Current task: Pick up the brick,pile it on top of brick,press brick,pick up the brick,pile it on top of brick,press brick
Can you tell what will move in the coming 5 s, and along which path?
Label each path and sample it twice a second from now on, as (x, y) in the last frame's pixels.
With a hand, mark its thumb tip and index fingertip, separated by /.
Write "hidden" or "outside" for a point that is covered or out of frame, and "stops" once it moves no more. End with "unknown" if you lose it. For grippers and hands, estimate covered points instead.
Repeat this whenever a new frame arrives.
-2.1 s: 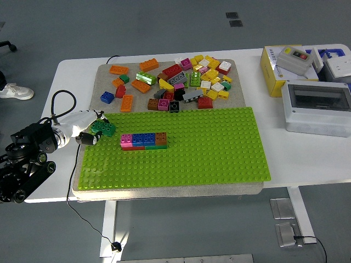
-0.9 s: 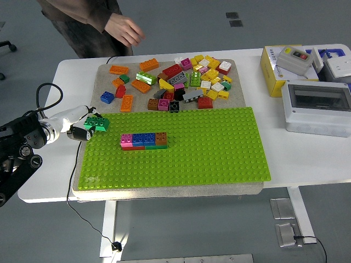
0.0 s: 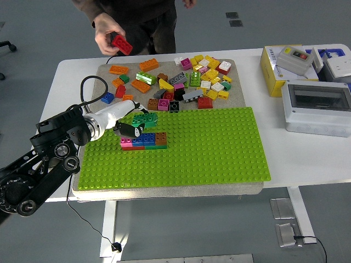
long dark green brick: (145, 120) (159, 127) (156, 131) (157, 135) stops
long red brick: (122, 44) (91, 113) hidden hidden hidden hidden hidden hidden hidden hidden (106, 129)
white and black robot hand: (143, 124)/(149, 113) (158, 131)/(161, 119) (155, 135)/(159, 124) (156, 140)/(160, 129) (156, 139)/(159, 128) (155, 139)/(157, 128) stops
human hand on the left: (118, 50)/(125, 37) (83, 112)/(93, 107) (92, 122)/(104, 118) (53, 42)/(44, 49) (30, 4)/(29, 10) outside outside outside outside outside outside
human hand on the right: (185, 5)/(189, 8) (177, 3)/(180, 5) outside (161, 15)/(163, 18) (128, 21)/(132, 24) outside outside outside outside outside outside

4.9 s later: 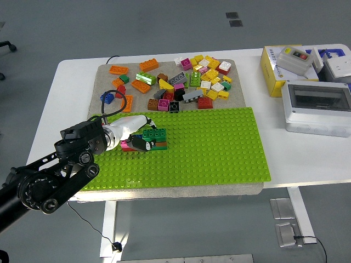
white and black robot hand: (155, 140)/(156, 129) (156, 141)/(156, 129) (156, 141)/(156, 130) (155, 141)/(155, 129) (156, 142)/(155, 129) (156, 144)/(155, 129) (159, 147)/(158, 131) (159, 148)/(157, 133) (159, 145)/(158, 130) stops

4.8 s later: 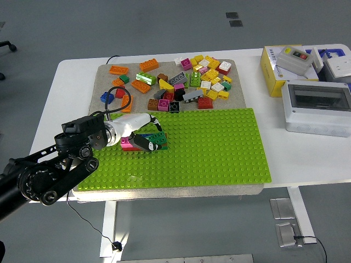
white and black robot hand: (161, 146)/(161, 131) (157, 142)/(161, 129) (157, 144)/(161, 129) (159, 145)/(162, 129) (159, 142)/(161, 125) (159, 135)/(158, 119) (163, 136)/(157, 123) (163, 144)/(157, 134) (163, 144)/(158, 135) (162, 143)/(156, 135) (160, 131)/(154, 123)

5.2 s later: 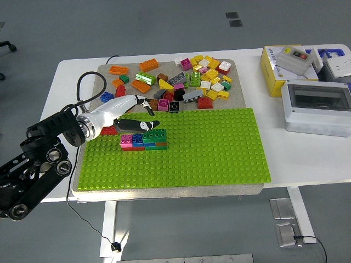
white and black robot hand: (159, 122)/(153, 116) (130, 100)/(129, 89) (108, 96)/(109, 86) (93, 100)/(93, 87) (88, 103)/(88, 87) (86, 112)/(84, 98) (93, 114)/(92, 99) (105, 118)/(106, 102) (90, 102)/(86, 80) (93, 104)/(91, 88) (111, 125)/(115, 110)

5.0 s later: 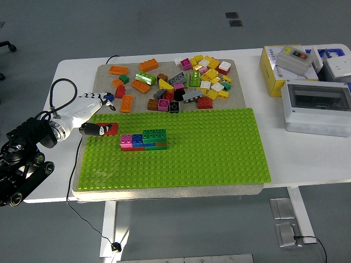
long red brick: (106, 129) (106, 129) (106, 129) (106, 129) (106, 129) (104, 130) (94, 130) (114, 116) (122, 123) (126, 130) (130, 135)
small blue brick: (108, 98) (108, 98) (108, 98) (108, 98) (109, 96) (82, 73) (61, 56) (67, 98) (105, 125) stops
small red brick: (120, 91) (120, 91) (120, 91) (120, 91) (120, 91) (120, 91) (120, 91) (120, 91) (120, 91) (120, 91) (105, 112)
white and black robot hand: (111, 125)/(115, 110) (115, 142)/(120, 128) (115, 137)/(118, 122) (109, 137)/(111, 122) (109, 137)/(110, 122) (106, 135)/(108, 123) (95, 136)/(98, 124) (115, 122)/(117, 110) (123, 128)/(126, 116) (128, 135)/(130, 123) (132, 140)/(133, 129)
human hand on the left: outside outside outside (98, 62)/(96, 72) (111, 89)/(106, 100) (87, 70)/(79, 76) (66, 55)/(57, 59) (71, 94)/(62, 101) (104, 119)/(99, 126) (121, 89)/(118, 101) (106, 105)/(104, 115)
human hand on the right: outside outside outside outside (157, 8)/(160, 12) (177, 19)/(178, 23) (189, 23)/(190, 26) (162, 20)/(163, 24) (157, 14)/(159, 18) stops

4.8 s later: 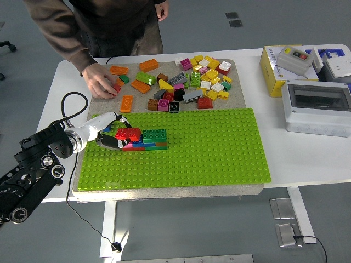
small red brick: (115, 90) (89, 144) (96, 146) (101, 147) stops
white and black robot hand: (129, 140)/(131, 128) (135, 141)/(137, 129) (136, 141)/(136, 129) (137, 141)/(136, 129) (137, 141)/(137, 129) (138, 141)/(137, 129) (137, 141)/(137, 129) (137, 141)/(137, 129) (137, 142)/(137, 129) stops
human hand on the left: (117, 85)/(116, 94) (90, 136)/(86, 146) (97, 140)/(96, 151) (101, 142)/(103, 155) (94, 123)/(88, 135) (140, 74)/(134, 81) (166, 69)/(171, 69) outside outside outside outside
human hand on the right: (159, 17)/(160, 20) (159, 15)/(160, 19) (158, 16)/(159, 19) (158, 16)/(159, 20) (157, 16)/(158, 20) (158, 17)/(160, 21) (158, 15)/(160, 19) (168, 22)/(171, 25) (148, 24)/(152, 27) (76, 22)/(81, 25) (7, 36)/(11, 38)

